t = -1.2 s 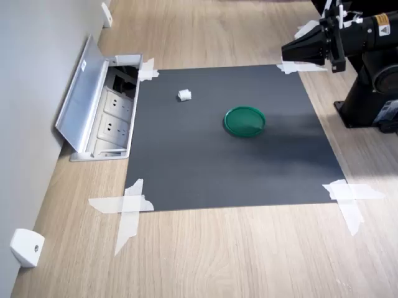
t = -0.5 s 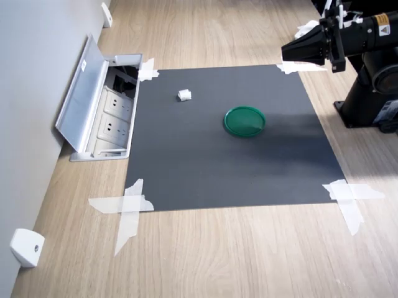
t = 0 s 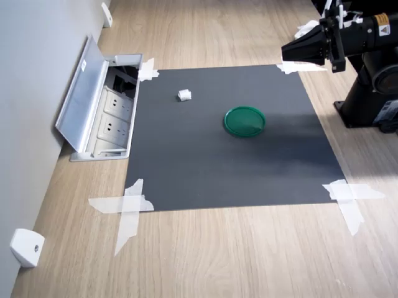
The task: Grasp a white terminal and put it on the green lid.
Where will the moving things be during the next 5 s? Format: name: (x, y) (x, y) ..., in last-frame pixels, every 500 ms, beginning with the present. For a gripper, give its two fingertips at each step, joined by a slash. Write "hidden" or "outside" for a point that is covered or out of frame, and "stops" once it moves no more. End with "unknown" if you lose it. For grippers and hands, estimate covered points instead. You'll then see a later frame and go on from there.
gripper: (285, 55)/(285, 55) (285, 55)/(285, 55) (276, 24)/(276, 24) (267, 52)/(267, 52) (239, 64)/(237, 57) (202, 81)/(195, 64) (193, 95)/(187, 79) (194, 93)/(187, 78) (188, 99)/(181, 85) (188, 102)/(181, 88) (186, 99)/(181, 89)

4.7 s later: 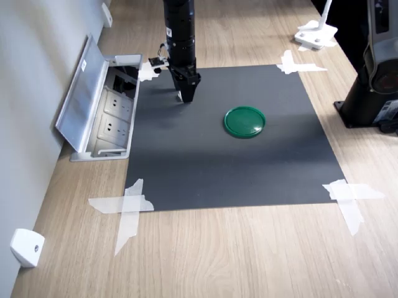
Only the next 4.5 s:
white terminal block: (185, 95) (183, 93) (193, 90) (242, 98) (250, 108) (245, 114) (244, 117) stops
gripper: (187, 102)/(181, 88) (185, 97)/(182, 90) (192, 92)/(186, 85) (249, 101)/(241, 94) (255, 113)/(246, 106) (249, 120)/(241, 112) (251, 123)/(237, 109) (234, 95)/(227, 83) outside (269, 37)/(269, 37)

